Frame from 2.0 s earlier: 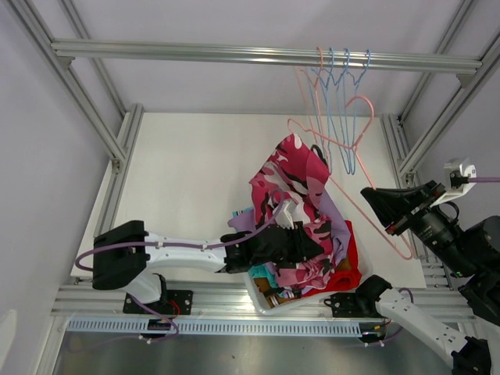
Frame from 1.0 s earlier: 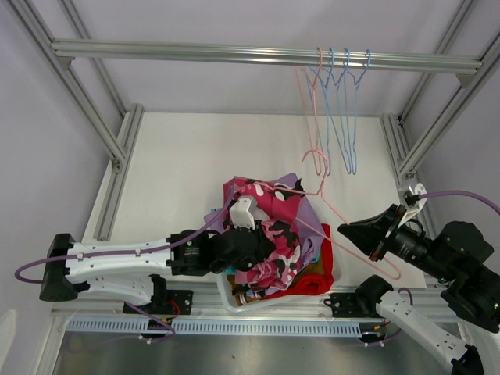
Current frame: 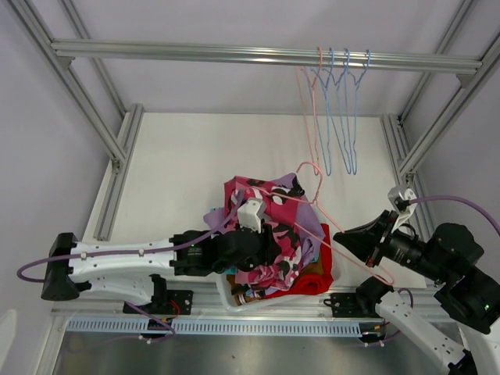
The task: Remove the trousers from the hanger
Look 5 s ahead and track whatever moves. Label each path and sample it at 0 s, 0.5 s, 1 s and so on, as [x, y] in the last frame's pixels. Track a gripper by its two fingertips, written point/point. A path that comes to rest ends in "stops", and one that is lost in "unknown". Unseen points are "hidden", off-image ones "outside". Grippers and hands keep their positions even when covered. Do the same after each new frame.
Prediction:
pink camouflage trousers: [264, 232] [266, 233] [266, 233] [266, 233] [266, 234] [266, 234] [267, 238] [269, 242] [283, 245] [282, 245] [278, 243]
pink wire hanger: [316, 220] [312, 218] [310, 218] [308, 218] [304, 214] [302, 201] [296, 183] [291, 160] [290, 157] [290, 151] [295, 146]
white basket of clothes: [273, 249] [273, 249] [273, 249] [273, 249] [273, 249] [273, 249] [273, 249] [276, 249] [285, 251] stops
robot's left gripper: [266, 245]/[280, 249] [233, 233]/[258, 241] [242, 212]/[270, 216] [250, 197]/[273, 197] [259, 200]/[259, 200] [260, 205]/[260, 205] [265, 223]/[265, 223] [262, 242]/[262, 242] [279, 246]/[279, 246] [259, 249]/[273, 250] [233, 234]/[259, 241]
robot's right gripper: [334, 234]/[334, 234] [328, 232]/[328, 232] [324, 232]/[324, 232] [322, 232]/[323, 232] [319, 232]/[319, 232] [318, 218]/[318, 218] [310, 198]/[310, 198] [304, 171]/[304, 171] [303, 168]/[303, 168] [304, 163]/[304, 163] [307, 159]/[307, 159]

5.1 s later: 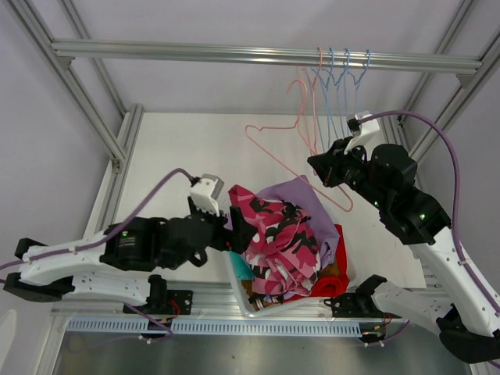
pink wire hanger: [297, 145] [306, 125] [298, 106] [297, 102] [292, 108] stops
robot's left gripper: [228, 220]/[256, 228] [194, 163]/[226, 165] [191, 165]/[222, 166] [186, 162]/[217, 163] [188, 162]/[218, 163] [188, 162]/[218, 163] [186, 162]/[217, 162] [189, 163]/[219, 164] [193, 164]/[222, 165] stops
robot's right gripper: [309, 157]/[310, 157] [319, 136]/[319, 136] [304, 117]/[305, 117] [299, 114]/[299, 114] [283, 149]/[313, 145] [292, 181]/[322, 171] [334, 175]/[369, 173] [338, 170]/[372, 171] [339, 162]/[364, 164] [342, 160]/[346, 161] [334, 159]/[334, 159]

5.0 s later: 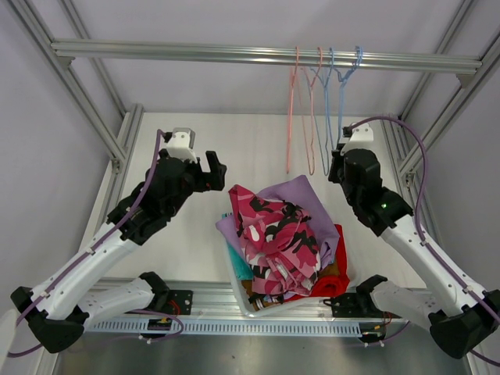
pink wire hanger: [291, 110] [288, 109] [284, 109] [274, 108] [270, 108] [273, 107] [279, 109] [274, 109] [279, 109] stops
pink wire hanger: [309, 110] [302, 110] [287, 109] [277, 108] [273, 108] [276, 108] [282, 109] [276, 109] [282, 109] stops
blue wire hanger: [323, 111] [306, 110] [291, 109] [282, 109] [278, 108] [281, 108] [285, 109] [280, 109] [285, 109] stops
blue wire hanger: [340, 110] [310, 110] [296, 109] [286, 109] [284, 109] [288, 109] [292, 109] [286, 109] [292, 109] stops
blue wire hanger: [342, 110] [314, 110] [298, 109] [288, 109] [288, 109] [292, 109] [293, 109] [288, 109] [294, 109] stops
robot's left gripper: [194, 165]/[224, 166] [194, 165]/[224, 166] [192, 164]/[222, 165] [192, 164]/[221, 165] [191, 164]/[221, 165] [191, 163]/[221, 164] [175, 158]/[206, 158] [149, 155]/[181, 150] stops
robot's right gripper: [334, 159]/[334, 159] [311, 160]/[311, 160] [294, 158]/[294, 158] [282, 158]/[283, 158] [272, 163]/[291, 160] [280, 169]/[303, 165] [305, 161]/[339, 157] [348, 158]/[383, 163] [357, 160]/[392, 169] [339, 164]/[372, 169] [336, 166]/[370, 168]

